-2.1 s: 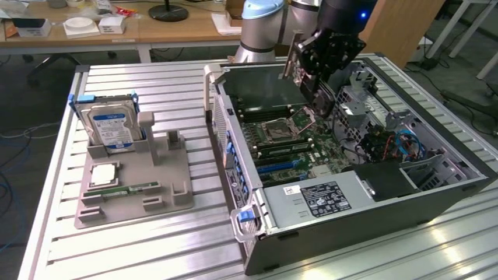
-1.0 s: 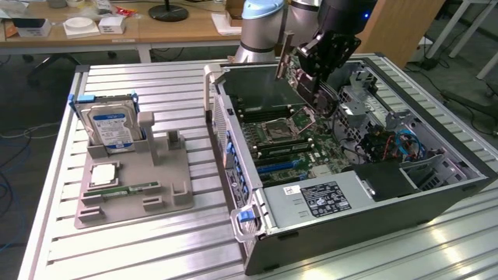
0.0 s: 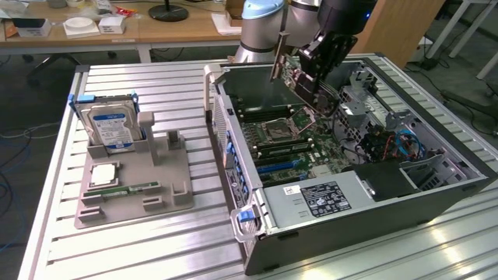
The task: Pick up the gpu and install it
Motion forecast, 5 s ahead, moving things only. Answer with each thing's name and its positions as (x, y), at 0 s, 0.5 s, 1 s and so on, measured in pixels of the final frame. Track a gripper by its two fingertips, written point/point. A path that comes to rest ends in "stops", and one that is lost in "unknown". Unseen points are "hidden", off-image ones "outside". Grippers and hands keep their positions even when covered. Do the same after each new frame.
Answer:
graphics card: (307, 86) (307, 86) (306, 86) (304, 86) (303, 87) (301, 87) (300, 88) stops

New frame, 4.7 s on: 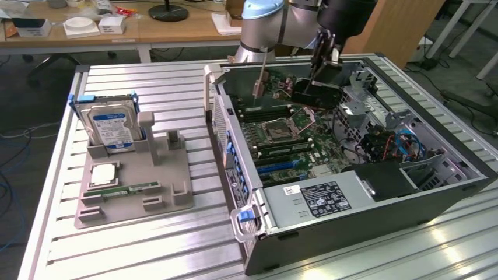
graphics card: (298, 89) (298, 90) (297, 92) (297, 95) (297, 98) (297, 100) (297, 102) (298, 104) (299, 106) (299, 109) (299, 113)
gripper: (310, 89)/(310, 94) (309, 89)/(311, 94) (309, 89)/(311, 95) (308, 92)/(311, 97) (307, 94)/(310, 99) (306, 96)/(309, 102) (306, 99)/(309, 104) (305, 102)/(309, 107) (308, 102)/(312, 107) (309, 104)/(313, 110) (310, 108)/(313, 113)

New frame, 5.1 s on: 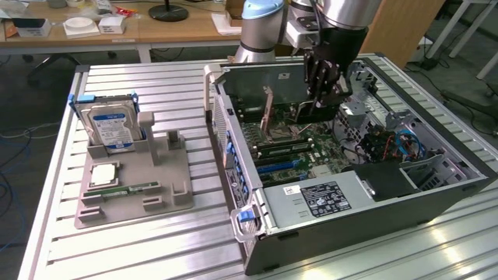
graphics card: (299, 114) (298, 115) (297, 118) (295, 124) (293, 129) (291, 132) (290, 135) (289, 137) (288, 139) (287, 141) (286, 145)
gripper: (310, 109)/(313, 114) (309, 110)/(313, 116) (308, 112)/(312, 118) (305, 114)/(308, 119) (302, 124)/(306, 130) (302, 127)/(305, 133) (299, 130)/(302, 136) (298, 132)/(301, 138) (297, 135)/(300, 141) (295, 137)/(299, 143) (294, 140)/(297, 146)

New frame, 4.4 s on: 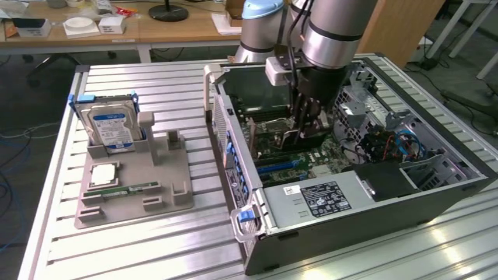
graphics card: (287, 141) (286, 144) (286, 147) (284, 149) (283, 151) (282, 153) (282, 155) stops
gripper: (296, 137)/(299, 143) (295, 140)/(298, 146) (294, 142)/(297, 148) (293, 144)/(295, 150) (291, 146)/(294, 152) (290, 148)/(292, 154) (288, 150)/(291, 156) (287, 151)/(289, 157) stops

